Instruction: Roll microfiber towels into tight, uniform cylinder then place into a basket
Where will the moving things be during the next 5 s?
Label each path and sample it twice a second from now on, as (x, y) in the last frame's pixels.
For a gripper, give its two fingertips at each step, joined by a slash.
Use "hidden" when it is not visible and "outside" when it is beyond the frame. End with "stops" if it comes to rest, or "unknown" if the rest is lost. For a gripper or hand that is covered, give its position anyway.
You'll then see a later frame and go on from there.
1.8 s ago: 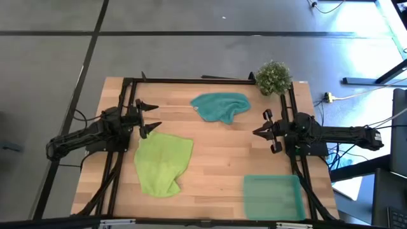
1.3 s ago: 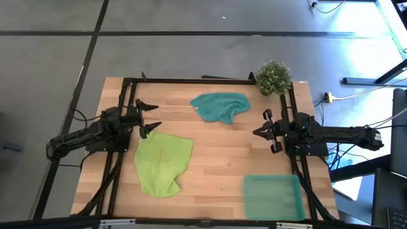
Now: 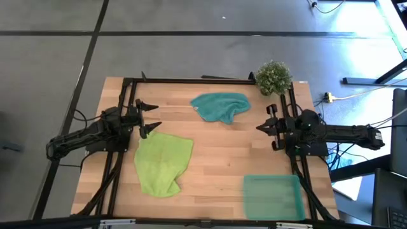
lime green towel: (162, 162) (162, 162) (162, 162) (162, 162) (162, 162) (162, 162) (162, 162) (165, 156) (171, 151) (177, 145) (186, 141)
robot's left gripper: (159, 108)/(162, 122) (159, 108)/(162, 122) (159, 108)/(162, 122) (159, 107)/(162, 123) (159, 107)/(162, 123) (159, 108)/(162, 124) (159, 108)/(162, 124) (159, 108)/(162, 124) (159, 108)/(162, 124) (157, 105)/(161, 121) (154, 99)/(159, 114)
robot's right gripper: (256, 128)/(256, 128) (243, 115)/(243, 115) (238, 123)/(238, 123) (217, 135)/(217, 135) (203, 140)/(203, 140) (191, 144)/(191, 142) (191, 146)/(190, 142) (195, 133)/(195, 133) (198, 123)/(198, 122) (195, 123)/(195, 122) (198, 118)/(198, 117)

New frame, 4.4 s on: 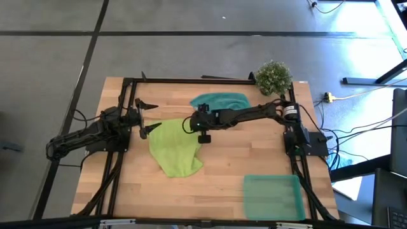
lime green towel: (176, 146) (184, 142) (186, 141) (188, 141) stops
robot's left gripper: (159, 107)/(161, 123) (153, 98)/(158, 115) (158, 100)/(164, 115) (158, 101)/(164, 115) (158, 97)/(164, 112) (165, 108)/(167, 125) (167, 114)/(169, 130) (168, 114)/(170, 130) (167, 114)/(170, 130) (167, 113)/(172, 127) (165, 108)/(171, 117)
robot's right gripper: (196, 123)/(196, 123) (197, 118)/(197, 118) (200, 119)/(200, 119) (200, 120)/(200, 118) (201, 117)/(202, 112) (206, 121)/(206, 115) (206, 126)/(206, 121) stops

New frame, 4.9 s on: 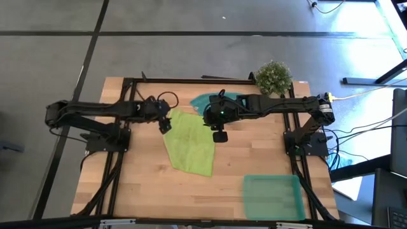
robot's left gripper: (165, 109)/(171, 118) (164, 108)/(170, 116) (165, 108)/(170, 115) (165, 108)/(169, 112) (170, 110)/(174, 114) (171, 111)/(173, 114) (170, 113)/(170, 113) (171, 117)/(171, 117) stops
robot's right gripper: (204, 125)/(203, 119) (204, 125)/(203, 119) (203, 125)/(203, 119) (203, 124)/(202, 119) (203, 124)/(202, 119) (204, 125)/(203, 120) (208, 122)/(209, 118) (209, 117)/(210, 113) (209, 114)/(209, 110) (208, 117)/(208, 113) (208, 120)/(209, 116)

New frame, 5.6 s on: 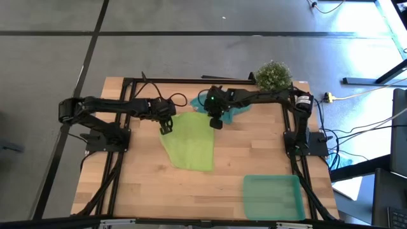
lime green towel: (188, 140) (189, 109) (185, 83) (185, 82) (185, 84) (183, 81) (184, 100) (188, 121) (189, 134) (190, 133) (191, 129)
robot's left gripper: (169, 117)/(169, 117) (166, 89)/(166, 90) (158, 69)/(158, 69) (157, 66)/(157, 66) (157, 68)/(157, 68) (155, 66)/(155, 66) (158, 97)/(158, 97) (162, 130)/(162, 130) (162, 155)/(162, 155) (165, 136)/(165, 136) (165, 125)/(165, 125)
robot's right gripper: (208, 115)/(208, 114) (204, 88)/(204, 88) (205, 67)/(205, 67) (203, 69)/(203, 69) (203, 69)/(203, 69) (201, 70)/(201, 69) (206, 108)/(206, 108) (209, 140)/(209, 140) (211, 158)/(211, 158) (210, 138)/(210, 138) (213, 123)/(213, 123)

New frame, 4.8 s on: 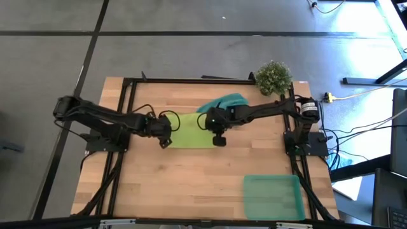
lime green towel: (191, 130) (192, 127) (192, 127) (192, 127) (191, 128) (190, 132) (190, 138) (189, 142) (187, 145) (184, 149) (184, 149)
teal towel: (222, 109) (222, 109) (222, 109) (222, 109) (222, 109) (219, 110) (214, 110) (211, 111) stops
robot's left gripper: (165, 129)/(165, 129) (169, 122)/(169, 122) (168, 118)/(168, 118) (168, 117)/(170, 119) (170, 126)/(172, 129) (170, 142)/(171, 145) (168, 152)/(169, 155) (168, 151)/(169, 155) (166, 159)/(166, 162) (167, 151)/(167, 154) (173, 139)/(174, 142)
robot's right gripper: (211, 130)/(211, 130) (215, 121)/(215, 120) (215, 116)/(215, 116) (213, 117)/(214, 113) (209, 136)/(209, 131) (213, 141)/(212, 136) (212, 128)/(212, 123) (215, 117)/(217, 113) (218, 106)/(221, 102) (210, 106)/(213, 101) (207, 118)/(208, 113)

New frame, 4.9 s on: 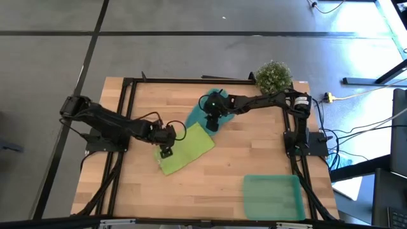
lime green towel: (184, 149) (184, 149) (181, 155) (178, 156) (176, 156) (175, 157) (176, 158) (181, 159) stops
robot's left gripper: (170, 139)/(171, 142) (172, 144)/(173, 147) (167, 151)/(168, 154) (167, 147)/(168, 150) (160, 149)/(161, 152) (158, 154)/(159, 157) (160, 158)/(161, 162) (169, 163)/(170, 167) (166, 167)/(165, 171) stops
robot's right gripper: (206, 118)/(207, 113) (209, 119)/(210, 114) (212, 109)/(214, 105) (212, 111)/(214, 106) (204, 146)/(203, 141) (202, 151)/(200, 145) (199, 140)/(198, 134) (197, 138)/(195, 132) (194, 175)/(190, 170) (191, 189)/(188, 183) (188, 183)/(187, 180)

